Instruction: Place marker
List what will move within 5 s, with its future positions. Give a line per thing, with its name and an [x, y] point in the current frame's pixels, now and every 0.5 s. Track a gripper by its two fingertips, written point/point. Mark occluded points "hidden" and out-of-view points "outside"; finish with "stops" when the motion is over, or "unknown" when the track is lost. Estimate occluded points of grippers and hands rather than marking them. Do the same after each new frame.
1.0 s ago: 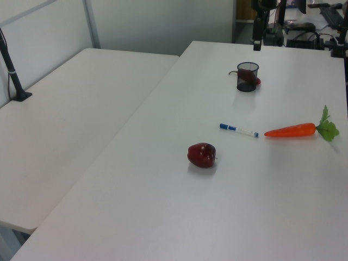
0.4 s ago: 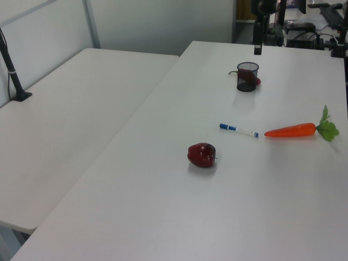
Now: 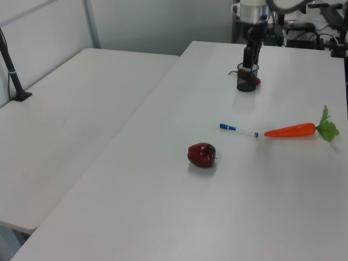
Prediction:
blue and white marker: [239, 130] [239, 130] [239, 130] [239, 130] [238, 130] [230, 120] [222, 88] [227, 60] [231, 46] [235, 52] [238, 57]
gripper: [254, 64]/[248, 77] [248, 95]/[240, 107] [241, 116]/[233, 127] [234, 125]/[231, 131] [233, 128]/[231, 130] [224, 118]/[222, 120] [217, 85]/[214, 87] [224, 56]/[221, 58] [227, 39]/[225, 41] [232, 48]/[230, 50] [236, 51]/[233, 53]

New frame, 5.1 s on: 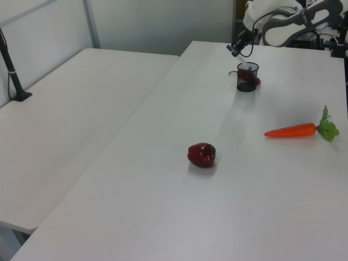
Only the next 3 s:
blue and white marker: [239, 58] [246, 73] stops
gripper: [237, 53]/[234, 55] [242, 52]/[232, 58] [230, 50]/[218, 60] [221, 57]/[210, 69] [238, 47]/[226, 58] [268, 40]/[260, 53] unknown

